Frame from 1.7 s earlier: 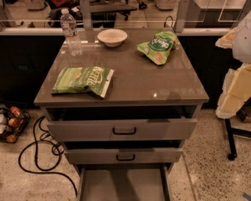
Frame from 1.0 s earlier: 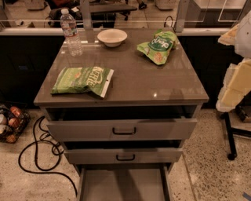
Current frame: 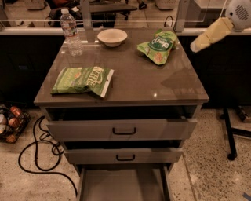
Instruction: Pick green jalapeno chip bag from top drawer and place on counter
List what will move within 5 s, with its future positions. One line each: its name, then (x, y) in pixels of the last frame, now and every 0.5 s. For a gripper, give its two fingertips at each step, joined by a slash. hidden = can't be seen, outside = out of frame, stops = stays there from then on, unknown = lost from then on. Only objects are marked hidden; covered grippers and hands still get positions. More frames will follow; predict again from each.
robot gripper: (193, 48)/(233, 27) (189, 41)/(236, 30) (186, 37)/(237, 33) (180, 35)/(230, 34) (162, 28)/(208, 36) (149, 24)/(190, 39) (143, 27)/(182, 42) (140, 31)/(178, 46) (141, 37)/(177, 47) (147, 41)/(173, 46) (152, 41)/(168, 45)

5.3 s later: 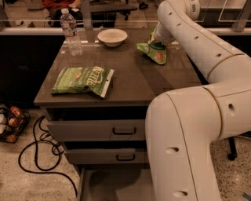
light green Dang rice chip bag: (156, 46) (156, 46) (156, 46) (159, 44) (167, 40) (175, 38) (178, 38) (186, 44) (204, 53) (221, 61) (231, 71)
robot gripper: (154, 41)/(165, 44) (154, 41)/(165, 44) (154, 41)/(165, 44) (156, 39)/(167, 42) (162, 33)/(173, 36) (170, 32)/(179, 33) (172, 33)/(181, 33) (179, 39)/(188, 38) (195, 49)/(202, 46) (211, 58)/(217, 54) (220, 71)/(225, 64)

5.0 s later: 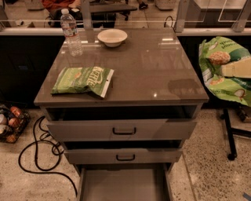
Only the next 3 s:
light green Dang rice chip bag: (231, 71) (225, 69) (215, 64) (214, 60) (208, 59) (202, 64) (198, 81)
robot gripper: (220, 71)/(225, 64) (214, 68)/(219, 62) (205, 62)/(211, 57) (204, 59)/(210, 55) (198, 58)/(204, 54) (190, 58)/(199, 53) (184, 61)/(202, 51)

